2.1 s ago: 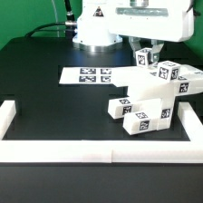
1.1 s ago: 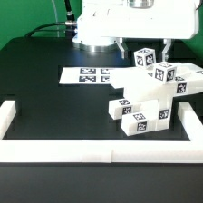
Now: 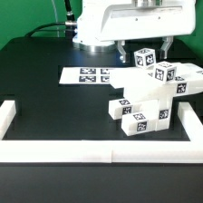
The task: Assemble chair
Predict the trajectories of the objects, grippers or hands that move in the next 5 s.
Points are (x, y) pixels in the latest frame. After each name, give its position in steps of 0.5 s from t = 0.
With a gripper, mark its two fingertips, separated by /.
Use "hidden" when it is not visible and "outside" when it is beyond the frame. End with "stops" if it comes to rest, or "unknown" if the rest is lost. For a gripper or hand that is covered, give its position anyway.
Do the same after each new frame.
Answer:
gripper: (129, 61)/(158, 58) (134, 61)/(153, 59) (137, 60)/(150, 60) (137, 61)/(150, 61) (139, 61)/(151, 62) (141, 61)/(151, 62) (139, 60)/(154, 63) (134, 60)/(161, 62) (131, 61)/(163, 61) (131, 62)/(163, 60) (133, 62)/(157, 60)

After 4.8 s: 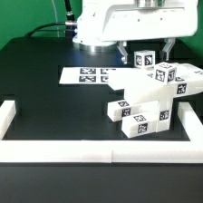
gripper: (130, 62)/(161, 60) (138, 62)/(151, 61) (138, 62)/(151, 61) (136, 62)/(150, 62) (140, 62)/(151, 63) (140, 61)/(152, 63) (135, 60)/(163, 62) (133, 60)/(165, 61) (134, 61)/(165, 60) (134, 62)/(162, 59) (142, 61)/(154, 60)

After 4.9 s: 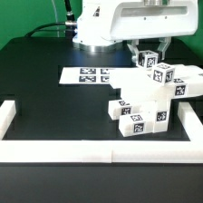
white cube chair nut: (147, 60) (148, 60) (149, 60) (150, 60) (153, 60) (157, 60) (158, 60) (158, 60) (158, 60) (156, 60) (155, 60)
gripper: (140, 61)/(156, 60) (141, 61)/(155, 60) (142, 60)/(157, 61) (143, 60)/(156, 61) (148, 60)/(159, 61) (144, 59)/(165, 62) (140, 60)/(171, 62) (139, 61)/(172, 61) (139, 65)/(169, 63) (148, 65)/(159, 63) (147, 64)/(160, 64)

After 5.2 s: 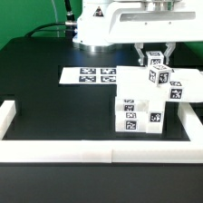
white chair assembly: (157, 95) (157, 95) (155, 94) (154, 94) (154, 93) (154, 93) (154, 93) (154, 93) (153, 93) stops
gripper: (147, 64)/(160, 64) (148, 64)/(161, 64) (150, 63)/(162, 65) (153, 63)/(161, 65) (154, 62)/(162, 66) (146, 61)/(171, 65) (142, 63)/(173, 64) (140, 64)/(173, 63) (146, 65)/(166, 63) (150, 64)/(163, 64) (152, 63)/(165, 64)

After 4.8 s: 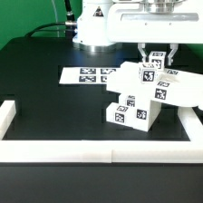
white cube chair nut: (157, 61) (159, 61) (161, 61) (161, 61) (161, 61) (161, 61) (161, 61) (161, 61) (162, 61) (162, 61) (163, 61)
gripper: (151, 64)/(164, 64) (154, 63)/(166, 65) (154, 63)/(167, 65) (146, 62)/(176, 65) (144, 63)/(177, 64) (145, 64)/(175, 63) (154, 64)/(167, 63) (154, 63)/(167, 64) (154, 63)/(168, 64) (156, 63)/(168, 65) (159, 62)/(170, 65)

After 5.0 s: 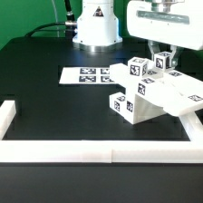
white cube chair nut: (163, 61) (166, 62) (166, 62) (166, 62) (166, 62) (166, 62) (166, 62) (166, 62) (166, 61) (167, 61) (170, 61)
gripper: (159, 62)/(170, 65) (158, 61)/(174, 66) (153, 61)/(181, 66) (150, 61)/(182, 63) (150, 62)/(181, 61) (158, 62)/(172, 62) (158, 62)/(172, 62) (159, 61)/(173, 63) (160, 61)/(173, 63) (163, 60)/(173, 63) (166, 60)/(174, 64)

